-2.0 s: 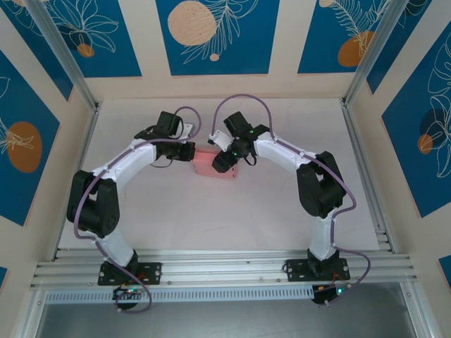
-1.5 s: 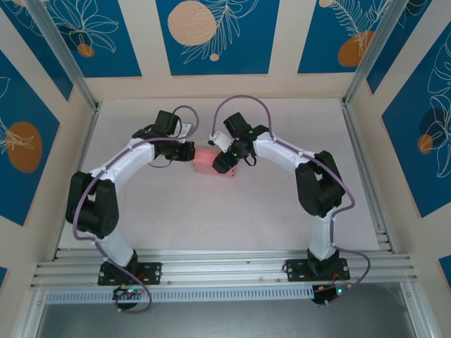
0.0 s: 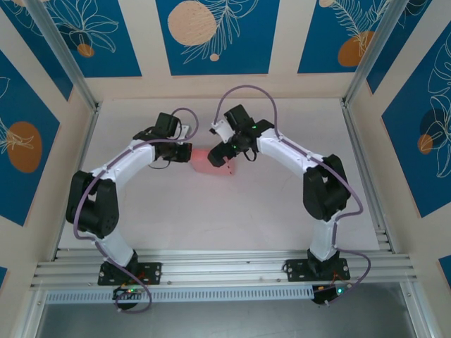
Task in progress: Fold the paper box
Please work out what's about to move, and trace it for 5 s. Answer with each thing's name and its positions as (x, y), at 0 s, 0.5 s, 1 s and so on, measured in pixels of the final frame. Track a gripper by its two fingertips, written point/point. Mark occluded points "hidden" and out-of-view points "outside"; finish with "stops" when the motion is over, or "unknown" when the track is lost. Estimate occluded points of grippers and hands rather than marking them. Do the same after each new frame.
robot's right gripper: (213, 159)/(229, 145) (233, 145)/(246, 141) (237, 167)/(249, 166) (235, 165)/(241, 165) (236, 162)/(236, 162) (232, 157)/(232, 157) (229, 155)/(229, 156) (228, 152)/(228, 153) (225, 149)/(226, 150) (233, 159)/(239, 160) (238, 165)/(250, 163)

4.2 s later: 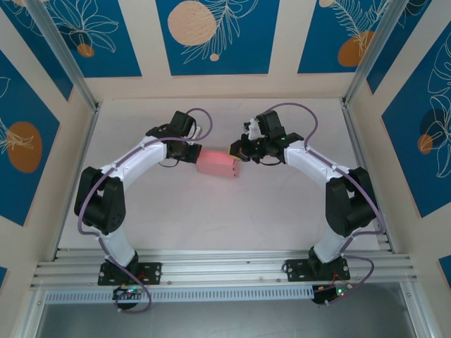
robot's left gripper: (194, 157)/(194, 157) (196, 157)/(196, 157) (196, 157)/(196, 157) (197, 156)/(197, 156) (197, 156)/(197, 156) (198, 156)/(198, 156) (198, 155)/(198, 155) (199, 155)/(199, 155) (198, 157)/(200, 157) (195, 159)/(209, 161) (183, 154)/(206, 153)
robot's right gripper: (228, 153)/(228, 154) (237, 159)/(249, 159) (238, 168)/(247, 165) (236, 159)/(239, 158) (238, 158)/(238, 158) (236, 155)/(237, 155) stops

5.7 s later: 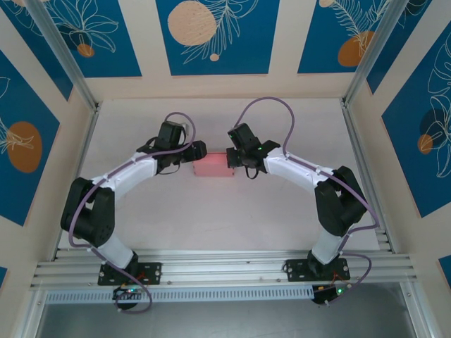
robot's left gripper: (187, 154)/(203, 150) (191, 155)/(203, 151) (191, 154)/(202, 150) (191, 154)/(202, 150) (191, 154)/(202, 151) (191, 156)/(201, 152) (182, 155)/(194, 150) (186, 156)/(195, 152) (189, 156)/(194, 154) (190, 154)/(190, 154) (187, 164)/(188, 164)
robot's right gripper: (234, 156)/(235, 156) (231, 161)/(236, 160) (224, 165)/(239, 163) (224, 155)/(241, 158) (223, 158)/(237, 162) (225, 160)/(234, 163) (225, 160)/(235, 163) (225, 160)/(235, 163) (226, 160)/(234, 163) (228, 158)/(232, 160) (225, 166)/(231, 167)

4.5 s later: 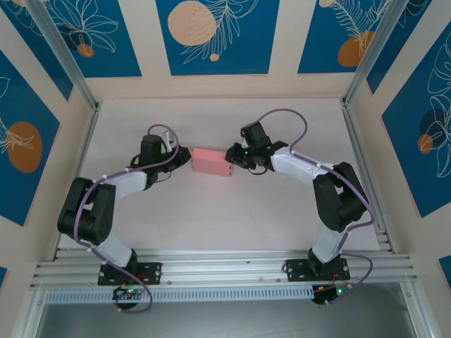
pink paper box: (213, 162) (211, 166) (212, 168) (213, 168) (218, 167) stops
robot's left gripper: (190, 154)/(190, 154) (187, 164)/(188, 164) (183, 189)/(187, 187) (186, 168)/(199, 165) (198, 172)/(207, 168) (188, 168)/(200, 162) (138, 167)/(163, 165) (128, 168)/(153, 167) (137, 161)/(161, 164) stops
robot's right gripper: (228, 158)/(232, 160) (225, 166)/(230, 167) (235, 187)/(242, 188) (223, 172)/(240, 176) (224, 161)/(238, 166) (235, 163)/(251, 168) (278, 161)/(302, 169) (285, 166)/(310, 168) (286, 162)/(311, 163) (287, 161)/(310, 160) (284, 156)/(306, 155)

